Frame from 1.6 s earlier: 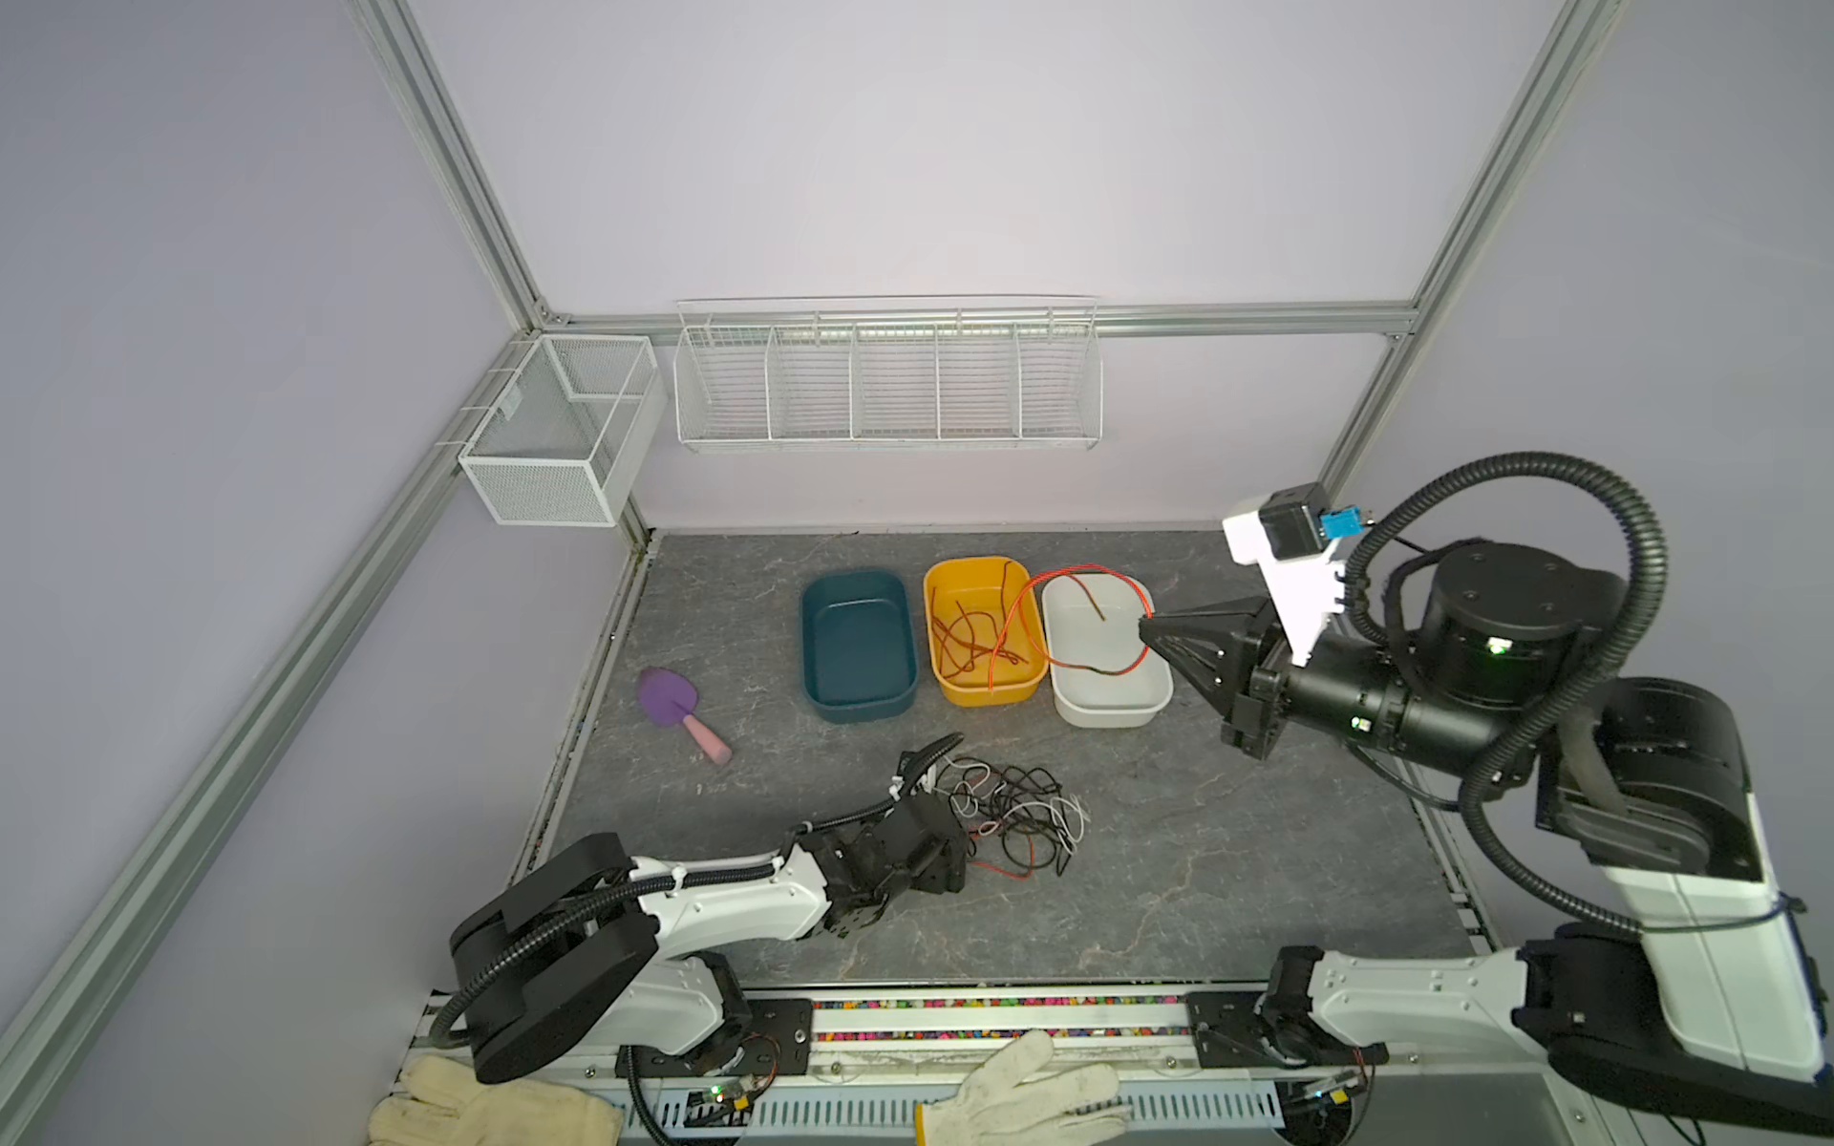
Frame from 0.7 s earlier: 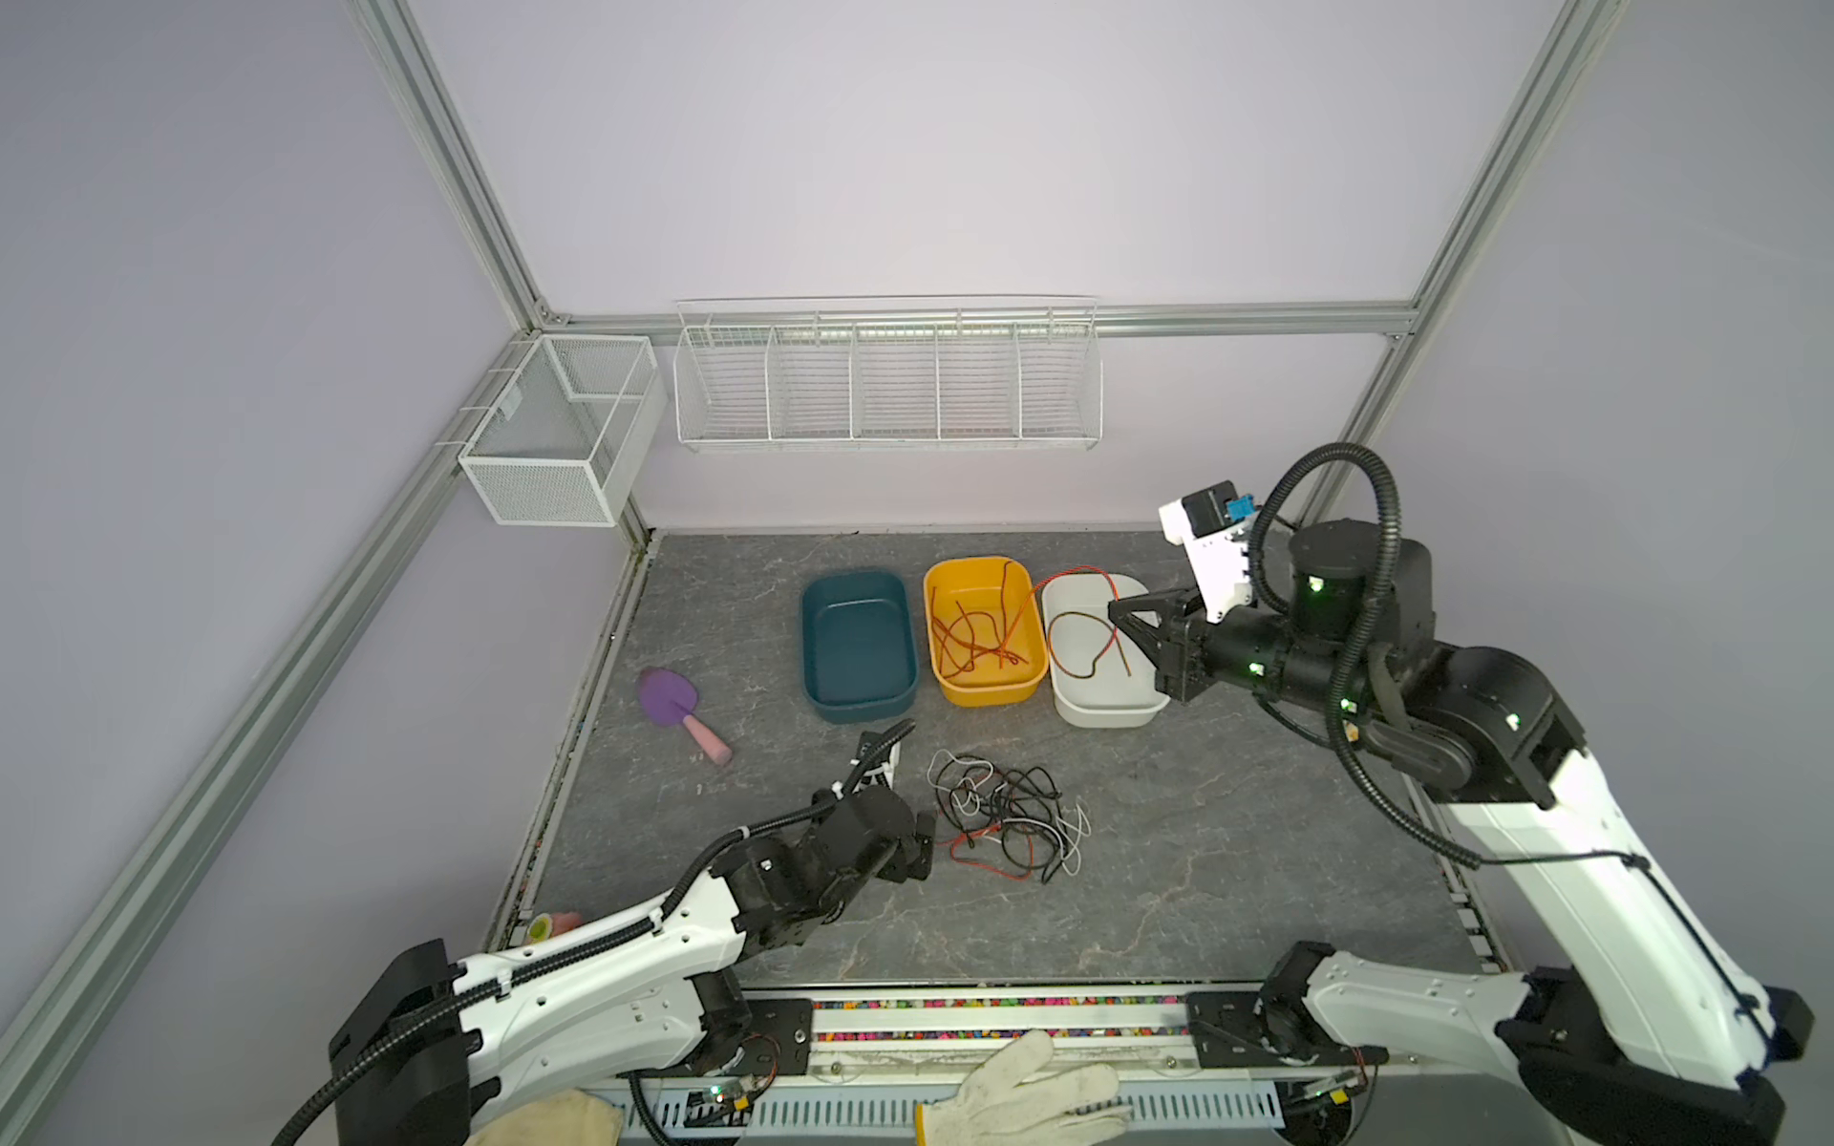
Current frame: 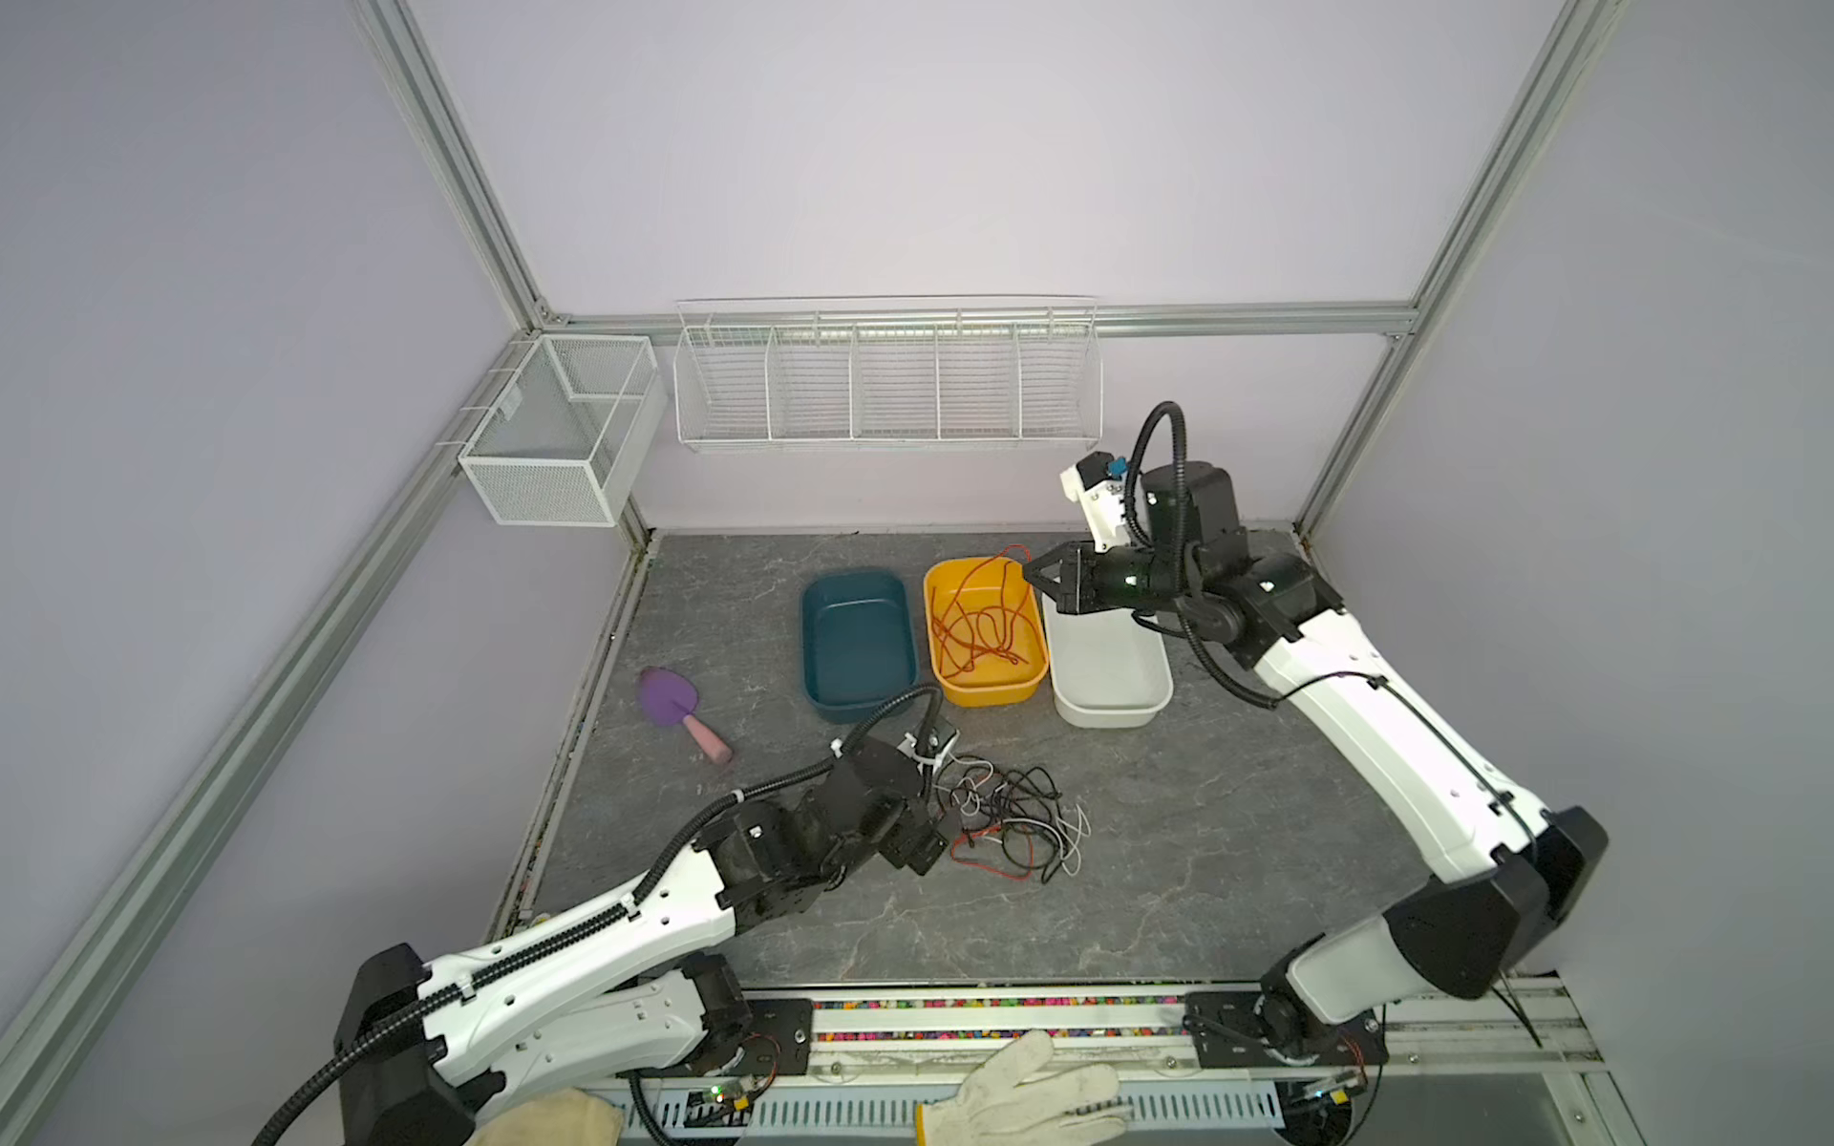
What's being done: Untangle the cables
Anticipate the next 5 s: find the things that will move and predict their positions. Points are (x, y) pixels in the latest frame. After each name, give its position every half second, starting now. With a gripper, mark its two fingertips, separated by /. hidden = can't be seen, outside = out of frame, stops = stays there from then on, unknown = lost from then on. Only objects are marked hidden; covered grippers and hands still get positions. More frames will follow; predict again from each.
robot's left gripper: (889, 751)/(952, 808) (896, 783)/(943, 854) (891, 761)/(942, 831) (893, 759)/(943, 831) (894, 763)/(942, 835) (895, 765)/(942, 837) (896, 768)/(943, 840) (901, 779)/(944, 853) (917, 793)/(955, 868) (939, 818)/(957, 891) (947, 827)/(954, 860)
robot's right gripper: (1024, 571)/(1027, 571) (996, 597)/(998, 597) (993, 598)/(995, 598) (999, 587)/(1001, 587) (1002, 626)/(1005, 626) (1021, 633)/(1023, 634) (1007, 636)/(1023, 638) (1000, 616)/(1052, 618) (1027, 733)/(1085, 723) (1017, 784)/(1068, 762) (1019, 798)/(1066, 772)

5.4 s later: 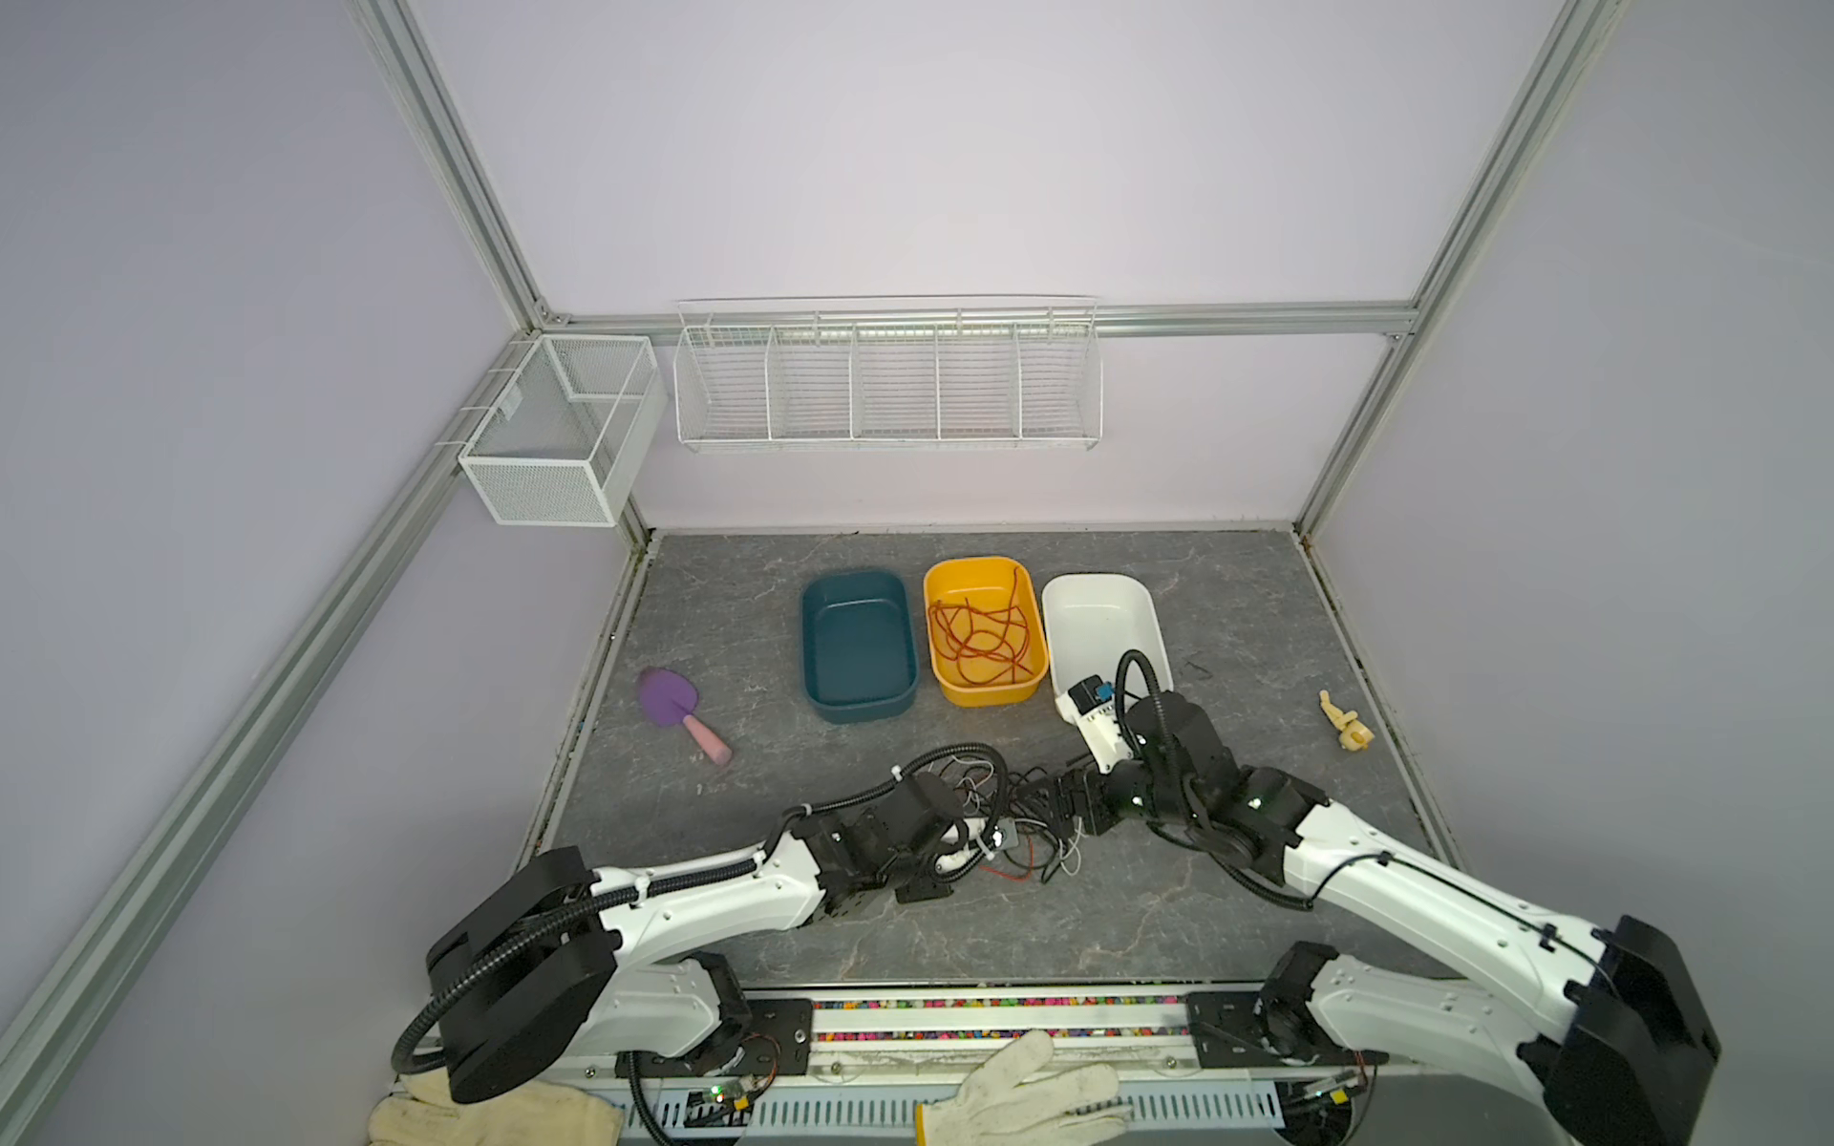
red cable: (991, 848) (991, 848) (991, 848) (991, 848) (989, 845) (993, 795) (992, 775) (994, 775) (999, 787) (999, 791) (982, 783)
robot's left gripper: (951, 828)/(955, 853) (954, 826)/(958, 845) (955, 833)/(956, 839) (955, 831)/(955, 833) (951, 798)/(952, 800) (967, 729)/(968, 732) (969, 707)/(971, 709) (972, 722)/(974, 724) (977, 749)/(979, 751) (990, 768)/(992, 771) (953, 754)/(955, 757)

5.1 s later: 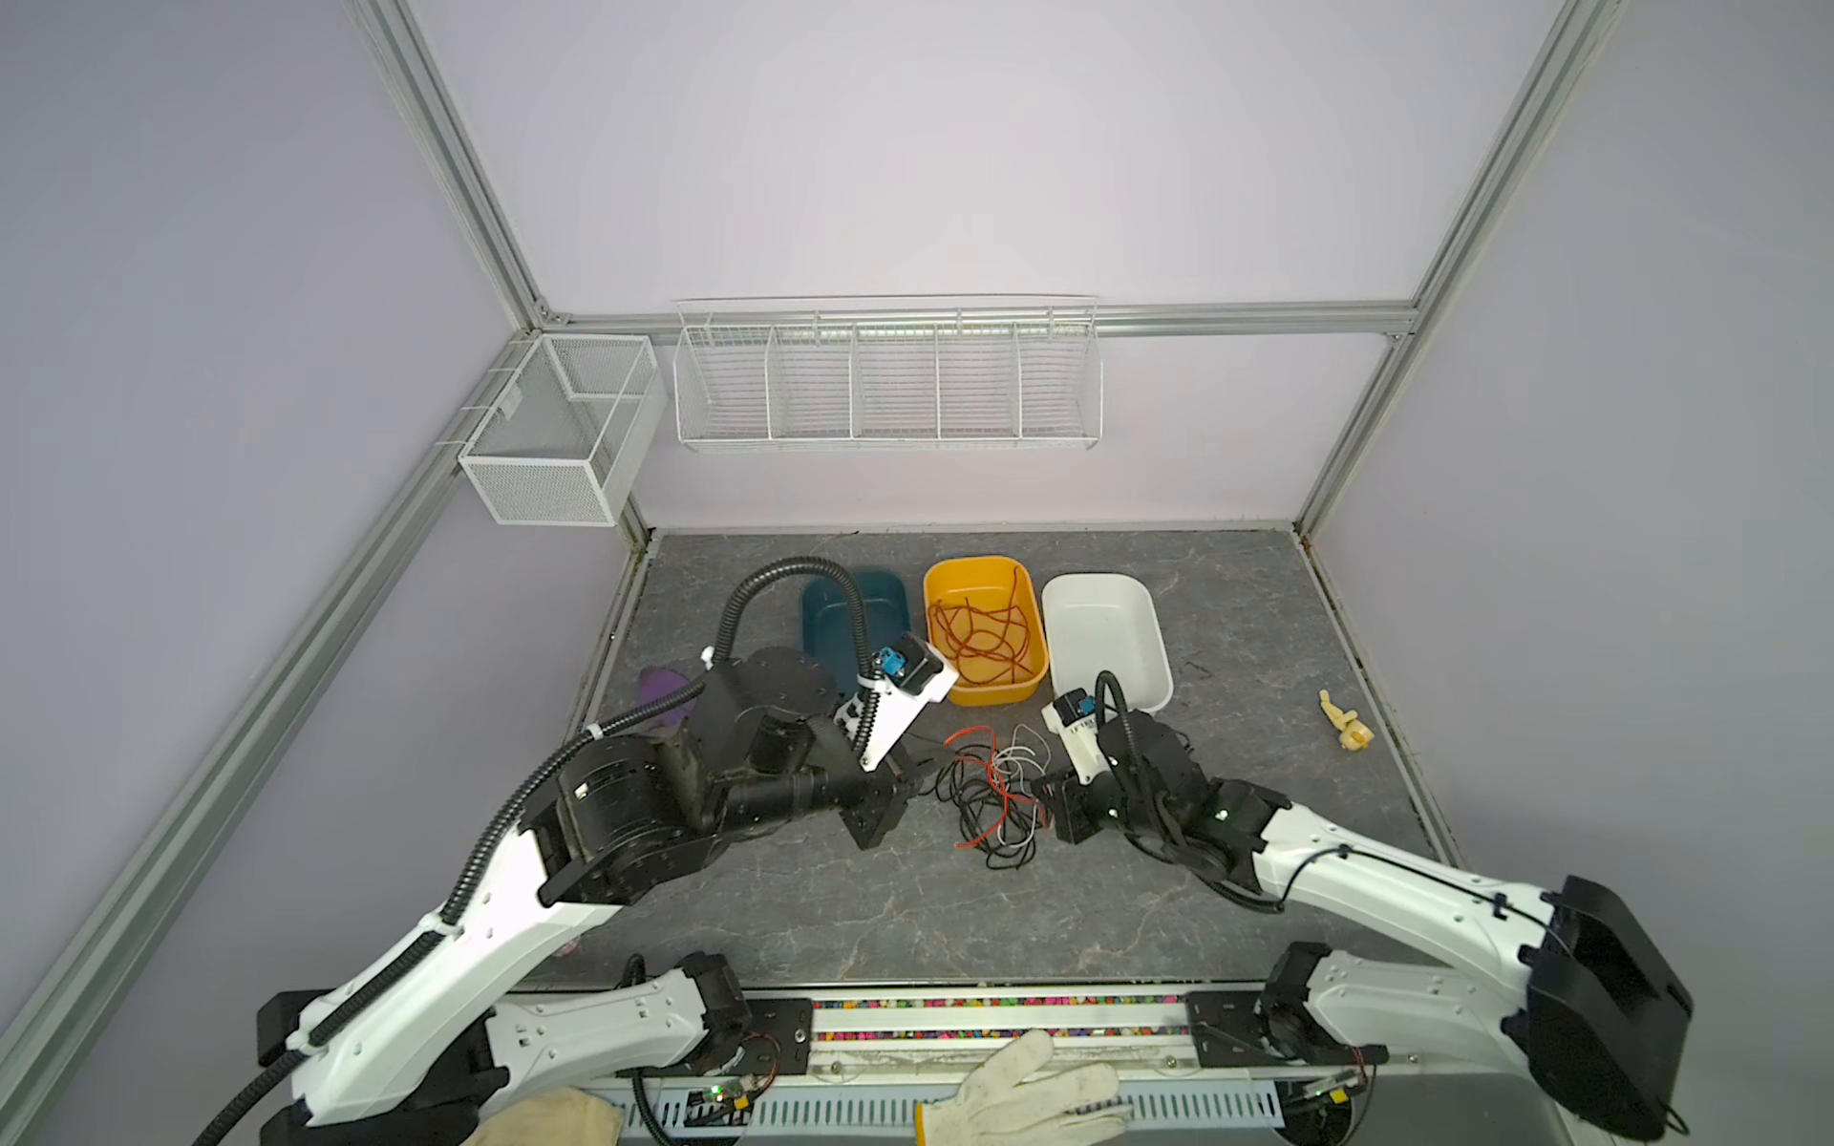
red cable: (980, 782) (934, 785) (883, 862) (936, 784) (956, 688) (966, 637) (973, 629) (979, 636) stops
robot's left gripper: (947, 750)/(949, 752) (892, 737)/(894, 740) (865, 730)/(867, 733) (911, 700)/(913, 703) (941, 606)/(943, 608) (959, 522)/(961, 524) (978, 534)/(980, 535) (995, 573)/(997, 574) (998, 605)/(1000, 607) (989, 625)/(997, 631) (983, 621)/(1000, 634)
robot's right gripper: (1032, 788)/(1034, 787) (1017, 782)/(1020, 781) (1025, 789)/(1050, 777) (1025, 787)/(1075, 764) (1036, 786)/(1085, 763) (1039, 784)/(1088, 761) (1035, 794)/(1082, 768) stops

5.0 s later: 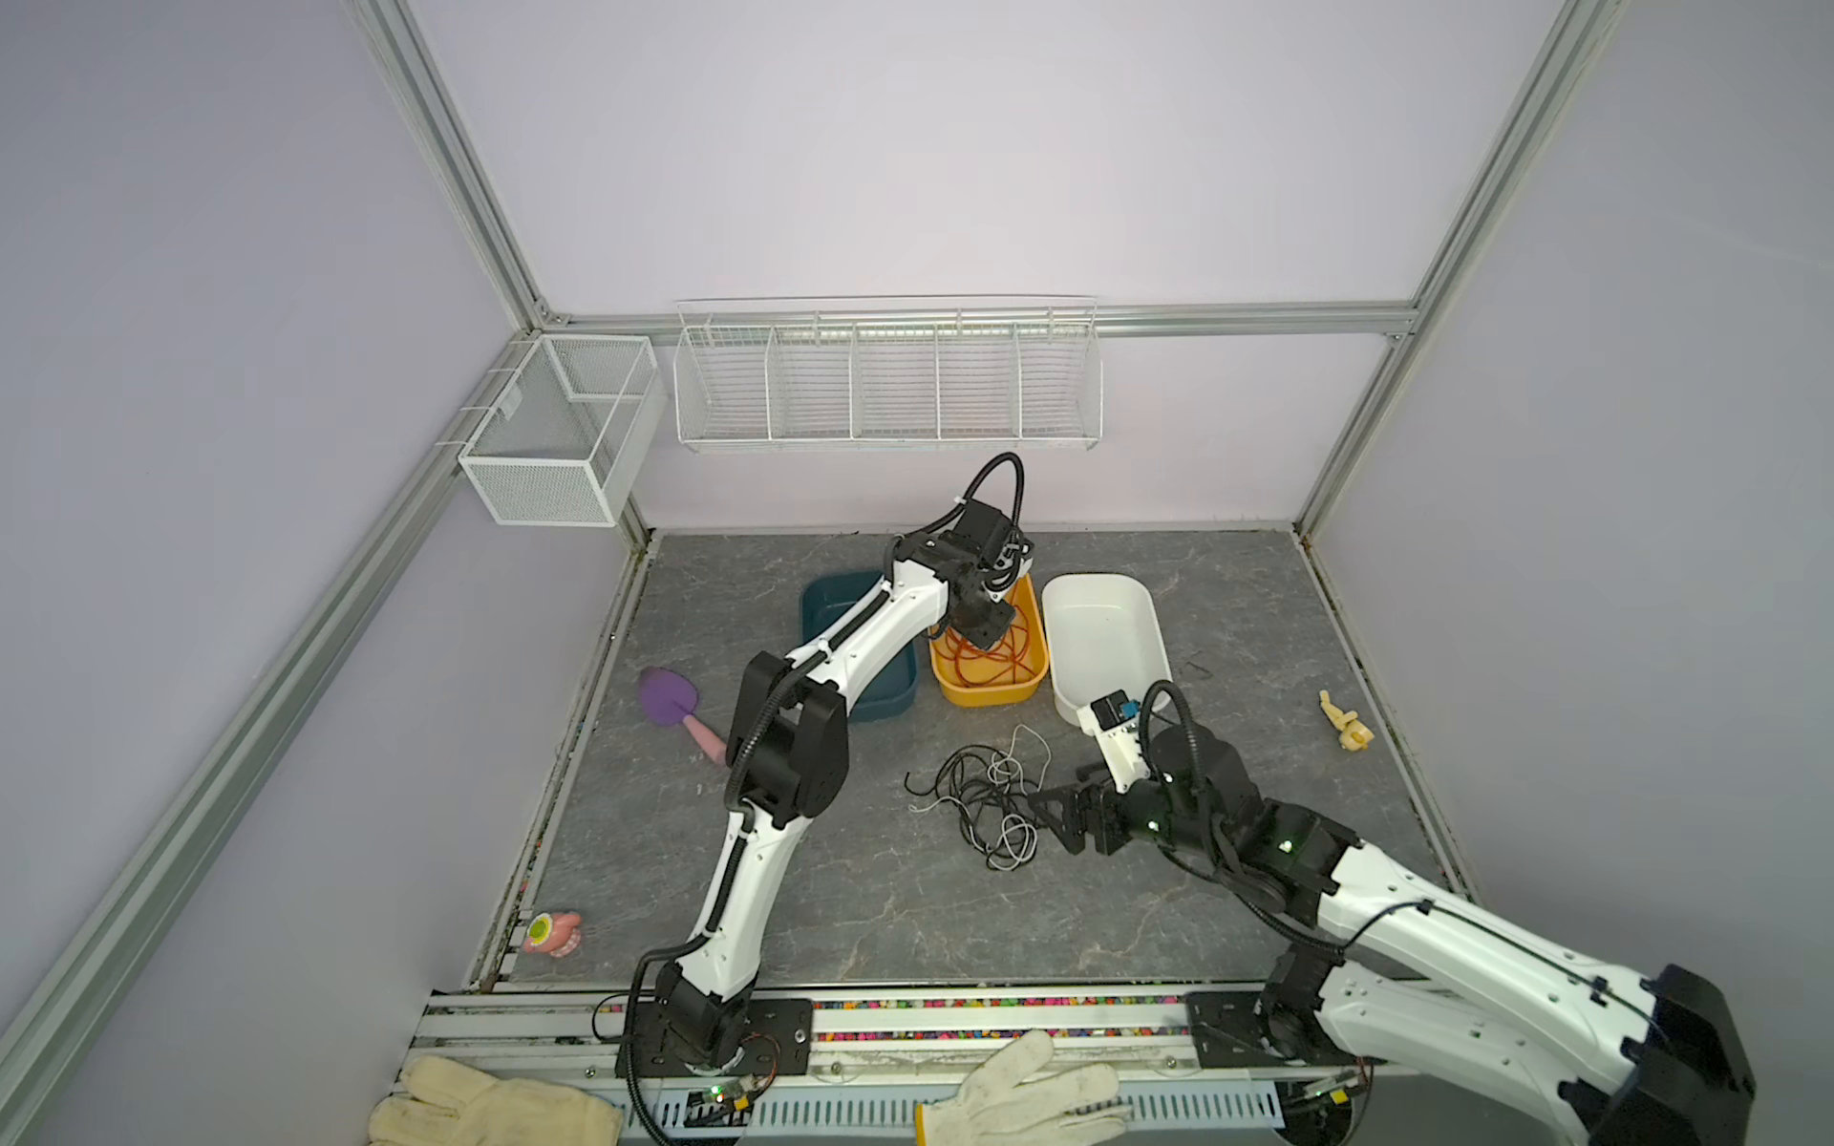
robot's left gripper: (983, 621)/(1000, 634) (975, 596)/(1005, 620) (961, 570)/(1003, 598) (907, 622)/(974, 667) (865, 719)/(930, 766) (857, 748)/(916, 805) (862, 765)/(910, 835) (870, 772)/(913, 846) (873, 774)/(915, 849) stops
robot's right gripper: (1029, 800)/(1075, 775) (1029, 800)/(1075, 775) (1030, 799)/(1076, 774) (1024, 803)/(1073, 781) (989, 818)/(1040, 796) (988, 838)/(1023, 816) (978, 847)/(1005, 831) (979, 850)/(998, 837) (979, 844)/(990, 838) (991, 826)/(994, 824) (1016, 807)/(1018, 804)

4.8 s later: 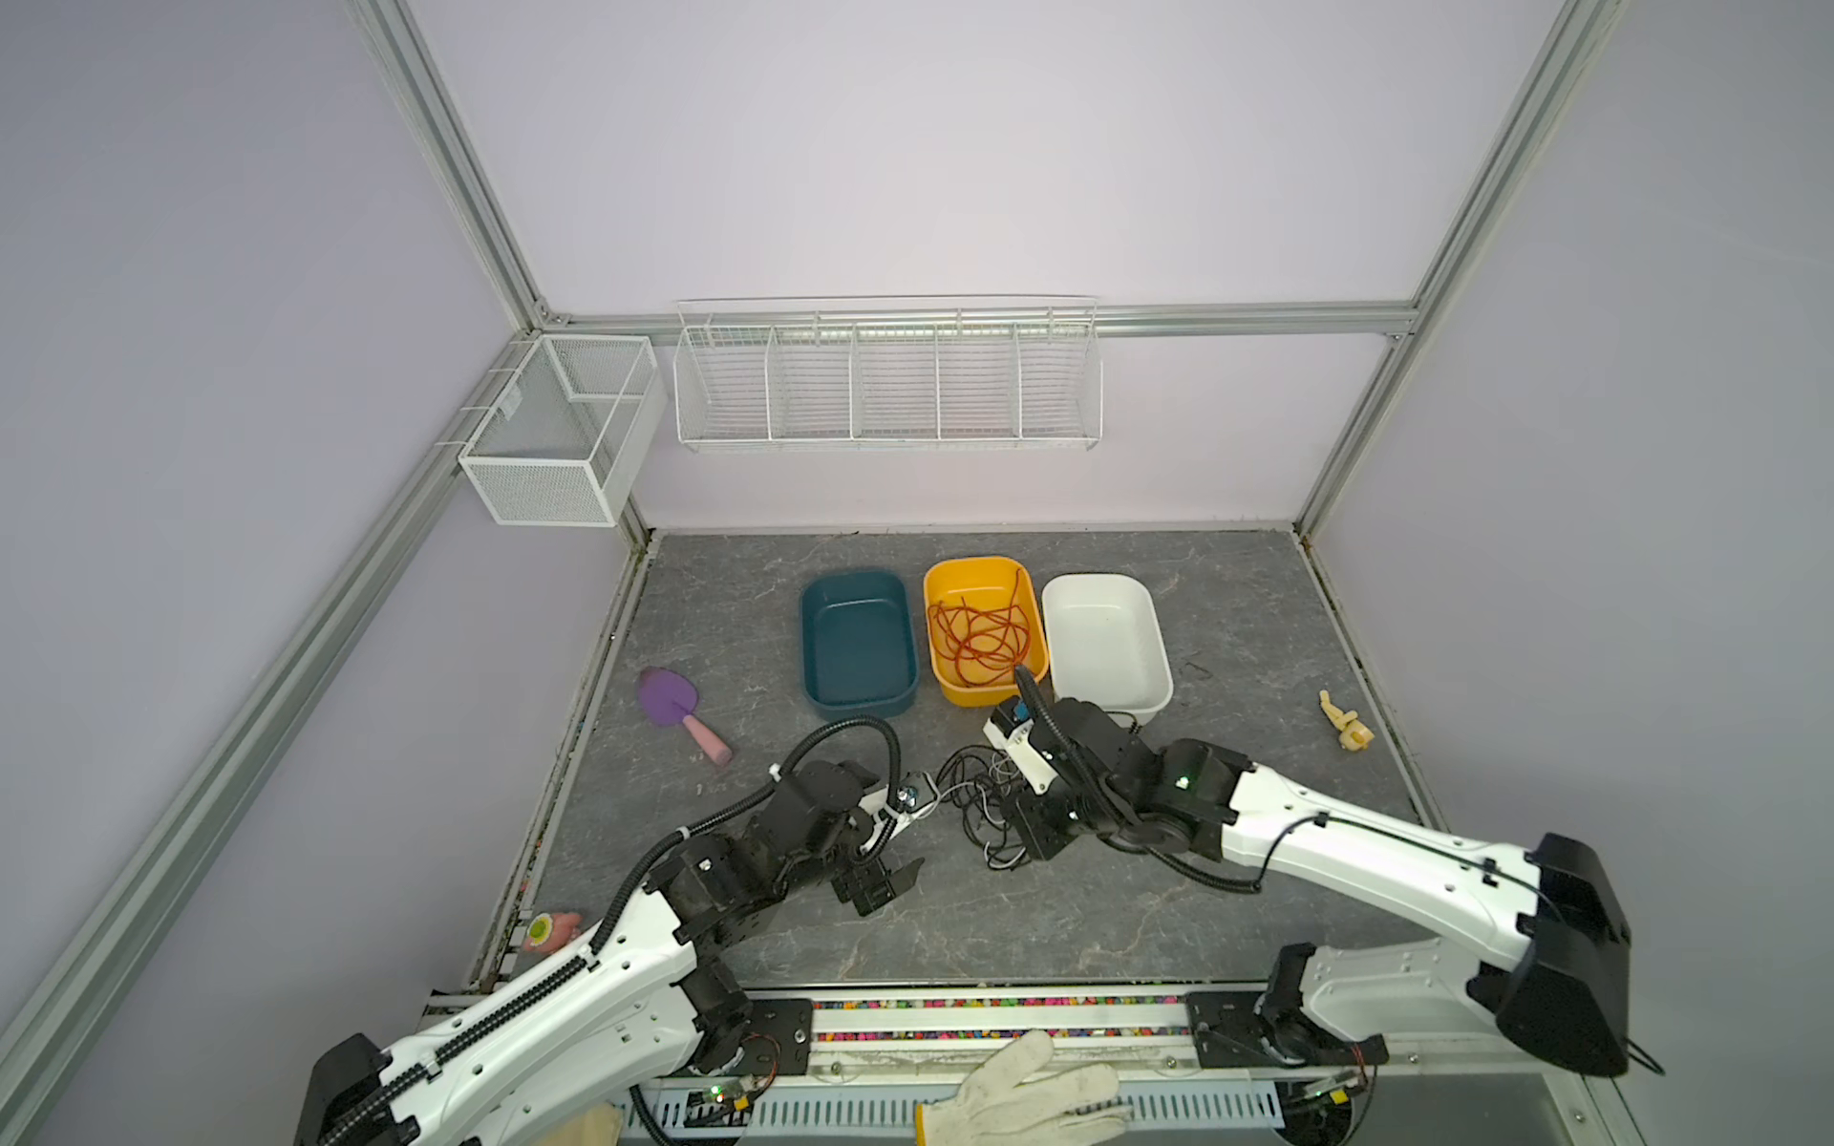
black cable: (994, 802) (1006, 785) (1027, 740) (1068, 687) (1080, 653) (1103, 629) (1088, 618) (1049, 614) (1038, 603) (1095, 591) (1143, 622)
robot's left gripper: (878, 783)/(917, 859) (880, 784)/(918, 861) (882, 787)/(919, 864) (883, 788)/(920, 866) (884, 789)/(920, 867) (880, 785)/(917, 863) (865, 762)/(911, 835) (843, 743)/(898, 811) stops
robot's right gripper: (1003, 814)/(1006, 812) (1032, 788)/(1035, 786) (1059, 738)/(1061, 735) (1092, 682)/(1095, 679) (1114, 644)/(1117, 641) (1130, 623)/(1133, 621) (1118, 603)/(1122, 601) (1081, 600)/(1084, 598) (1045, 592)/(1048, 590) (1114, 548)/(1117, 548) (1145, 585)/(1149, 585)

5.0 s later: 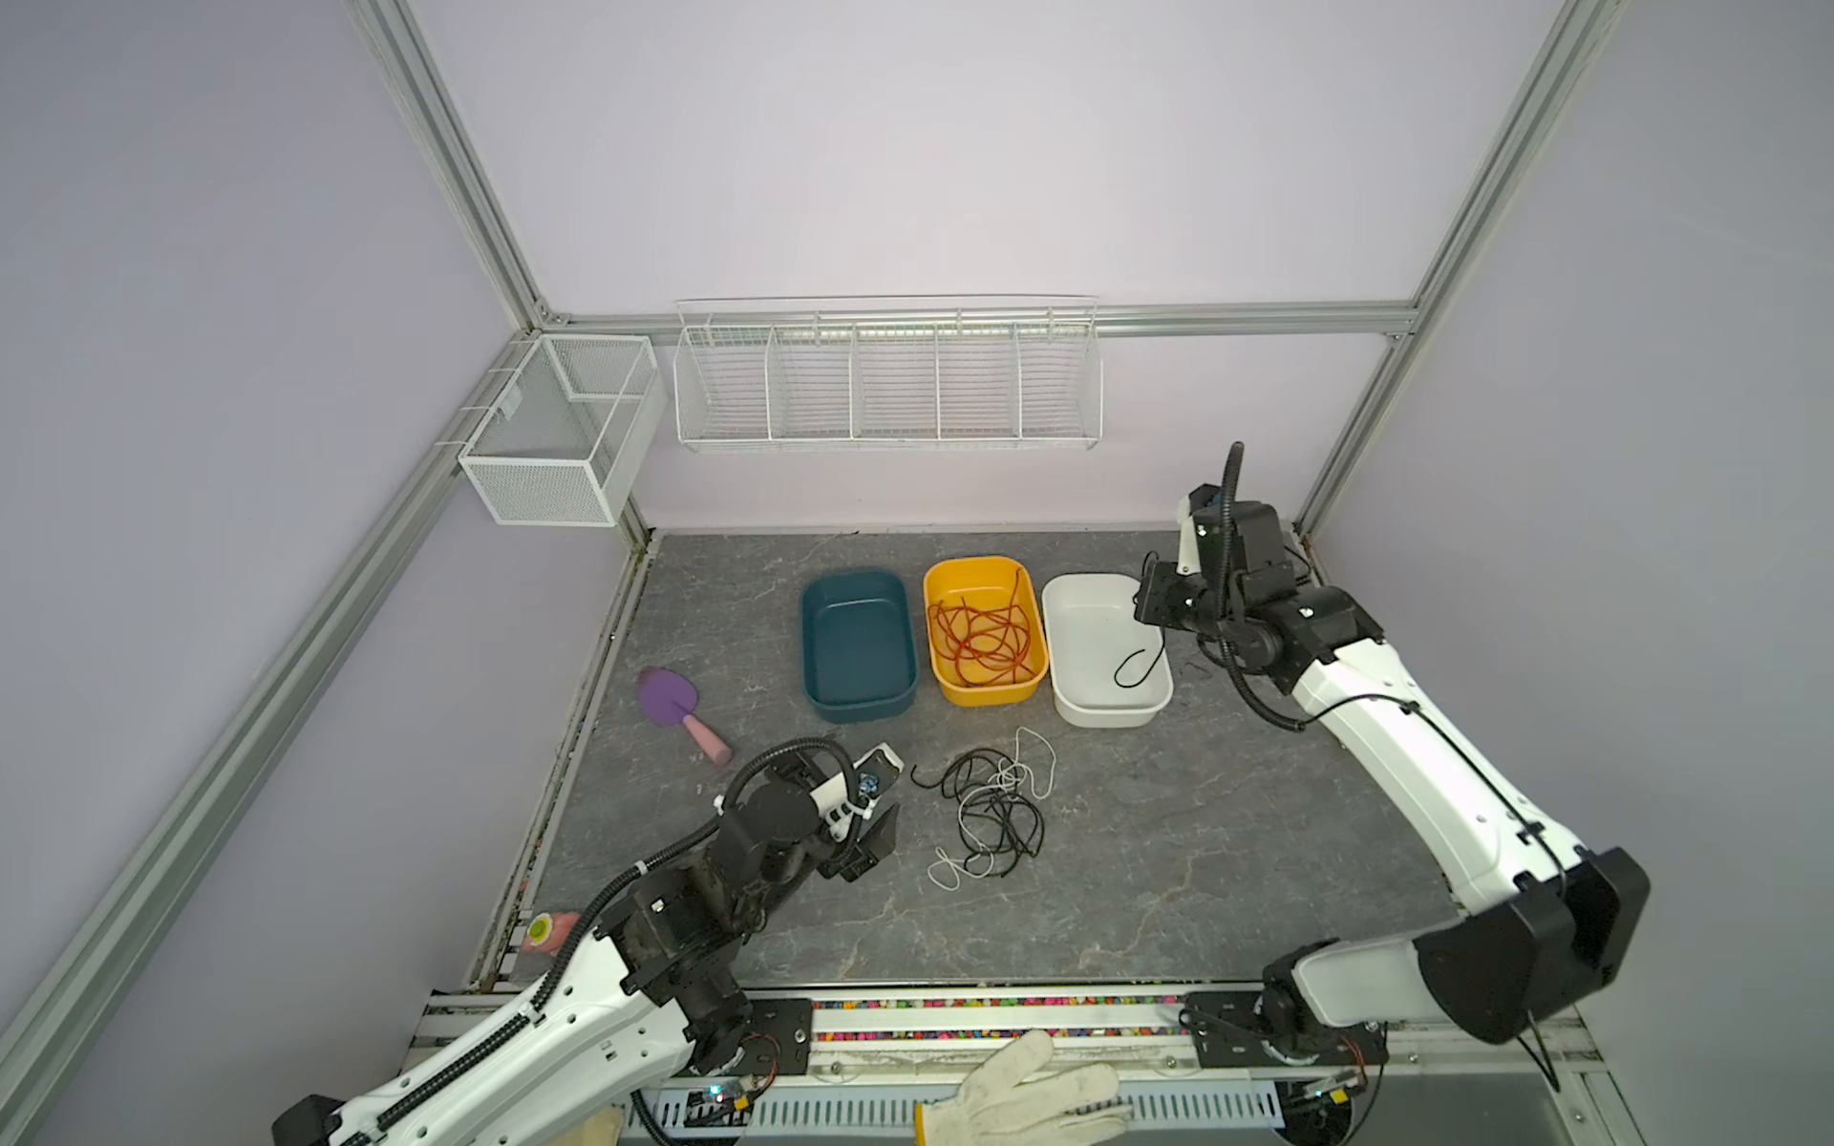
black cable: (1143, 622) (1111, 665) (1096, 673) stops
robot's left gripper: (834, 739)/(891, 804) (843, 743)/(898, 811) (873, 761)/(919, 837) (880, 768)/(923, 845) (881, 770)/(923, 847) (884, 772)/(925, 850) (884, 772)/(925, 851) (892, 780)/(930, 860) stops
robot's right gripper: (1145, 585)/(1149, 585) (1118, 627)/(1121, 627) (1099, 660)/(1108, 663) (1099, 670)/(1111, 674) (1104, 673)/(1133, 682) (1038, 751)/(1084, 751) (1007, 837)/(1041, 823) (1008, 851)/(1028, 841) (1015, 849)/(1026, 843) (1026, 819)/(1030, 817) (1009, 834)/(1027, 823)

